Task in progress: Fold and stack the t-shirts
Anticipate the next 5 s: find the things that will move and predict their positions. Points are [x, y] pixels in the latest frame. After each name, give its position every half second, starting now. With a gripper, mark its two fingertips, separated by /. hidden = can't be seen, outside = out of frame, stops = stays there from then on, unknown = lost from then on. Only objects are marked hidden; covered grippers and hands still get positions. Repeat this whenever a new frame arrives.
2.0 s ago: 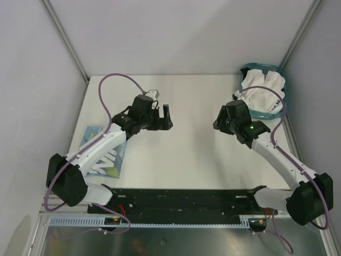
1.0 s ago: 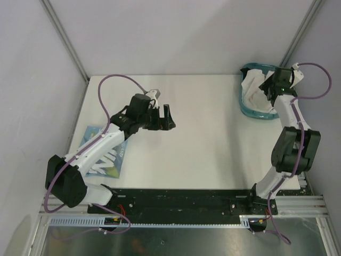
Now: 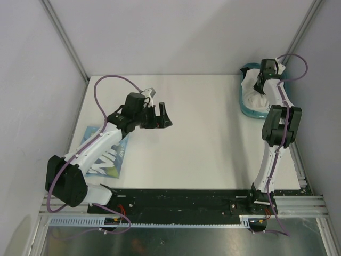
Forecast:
white t-shirt with daisy print: [263, 91] [260, 89] [260, 84] [262, 77] [261, 81] [253, 100] [255, 101] [255, 100] [251, 78] [251, 67] [226, 71]
robot's right gripper: [260, 92]/[260, 92] [264, 86]/[264, 86] [273, 65]/[273, 65] [281, 47]/[281, 47] [279, 47]/[279, 47] [252, 86]/[261, 92] [234, 87]/[249, 93] [247, 84]/[247, 84] [265, 51]/[265, 51] [272, 28]/[272, 28] [235, 25]/[235, 25]

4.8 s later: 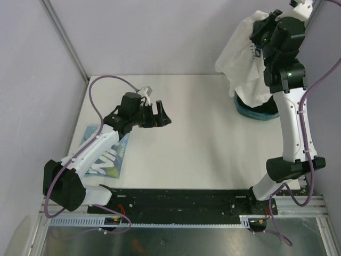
white t-shirt with daisy print: [247, 60] [193, 89] [193, 106] [192, 116] [192, 115] [191, 114] [185, 114] [181, 113] [177, 107] [177, 94] [176, 73]
robot's left gripper: [155, 122]/[170, 121] [152, 124]/[167, 122] [151, 127]/[166, 125] [168, 137]/[183, 136] [185, 142]/[200, 141] [185, 132]/[185, 132] [157, 119]/[157, 119] [152, 117]/[152, 117] [137, 94]/[137, 94] [133, 78]/[133, 78] [120, 46]/[120, 46]
robot's right gripper: [256, 23]/[256, 23] [213, 58]/[213, 58] [190, 102]/[203, 105] [213, 107]/[228, 112] [221, 130]/[234, 136] [216, 131]/[227, 136] [200, 134]/[211, 137] [202, 130]/[202, 130] [218, 99]/[218, 99] [220, 82]/[220, 82] [229, 39]/[229, 39]

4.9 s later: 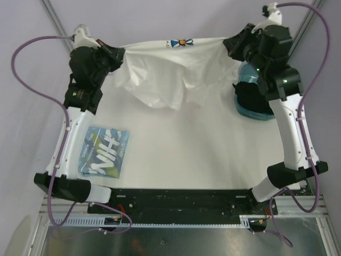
white t-shirt with daisy print: [176, 71] [172, 89] [176, 123] [176, 123] [176, 123] [176, 123] [176, 123] [173, 124] stops
robot's left gripper: [122, 49]/[122, 49] [135, 48]/[135, 48] [134, 110]/[141, 106] [140, 124]/[144, 121] [141, 123]/[146, 120] [142, 123]/[146, 121] [142, 121]/[142, 121] [130, 118]/[130, 118] [128, 121]/[128, 121] stops
robot's right gripper: [227, 41]/[227, 41] [224, 59]/[224, 59] [214, 97]/[222, 101] [212, 101]/[220, 104] [212, 103]/[220, 106] [211, 101]/[219, 104] [211, 101]/[219, 104] [213, 103]/[222, 106] [206, 110]/[216, 114] [202, 107]/[211, 113] [202, 110]/[205, 112]

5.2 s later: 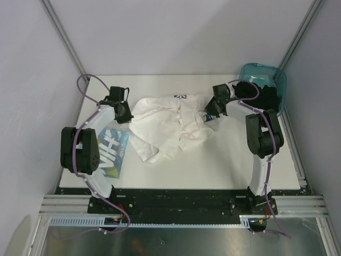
white t-shirt with daisy print: [173, 125] [180, 124] [185, 126] [178, 112] [176, 92] [181, 104] [183, 111] stops
teal plastic bin: [261, 91] [263, 91] [269, 90] stops
black t-shirt: [257, 98] [261, 98] [267, 98] stops
folded blue printed t-shirt: [101, 152] [101, 152] [101, 152] [101, 152] [101, 152] [101, 152] [101, 152] [100, 152] [91, 153] stops
robot's left gripper: [130, 121]/[130, 121] [145, 119]/[145, 119] [143, 118]/[143, 118] [122, 91]/[122, 91] [104, 18]/[104, 18] [106, 69]/[106, 69] [123, 135]/[131, 131] [126, 145]/[131, 142] [110, 147]/[114, 144] [117, 132]/[122, 128] [124, 136]/[127, 134]
robot's right gripper: [207, 111]/[207, 111] [230, 108]/[230, 108] [244, 110]/[244, 110] [239, 87]/[239, 87] [250, 18]/[250, 18] [249, 75]/[249, 75] [226, 125]/[232, 130] [227, 126]/[235, 131] [229, 131]/[237, 136] [230, 131]/[238, 136] [230, 138]/[240, 143]

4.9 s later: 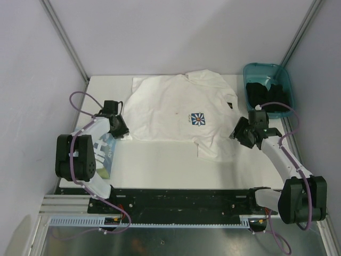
white t-shirt with daisy print: [183, 111] [183, 111] [183, 111] [183, 112] [183, 112] [183, 112] [188, 114] [191, 117] stops
robot's left gripper: [123, 136]/[127, 134] [125, 135]/[125, 135] [126, 135]/[126, 135] [126, 135]/[126, 135] [126, 135]/[126, 135] [126, 135]/[126, 135] [123, 134]/[123, 134] [122, 138]/[125, 137] [125, 145]/[129, 142] [129, 141]/[129, 141] [129, 129]/[129, 129]
robot's right gripper: [230, 137]/[240, 142] [227, 152]/[237, 157] [225, 158]/[225, 158] [218, 153]/[227, 159] [237, 142]/[242, 146] [234, 138]/[239, 142] [244, 140]/[244, 140] [248, 143]/[248, 143] stops

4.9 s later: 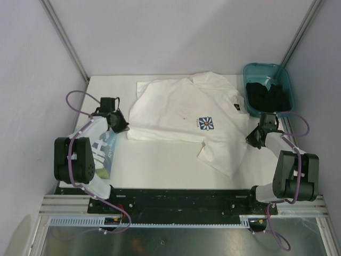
robot's left gripper: [128, 129]/[128, 129] [128, 131]/[130, 129] [124, 133]/[127, 131] [127, 138]/[131, 136] [126, 140]/[132, 138] [128, 137]/[131, 136] [127, 137]/[131, 135] [129, 140]/[132, 136] stops

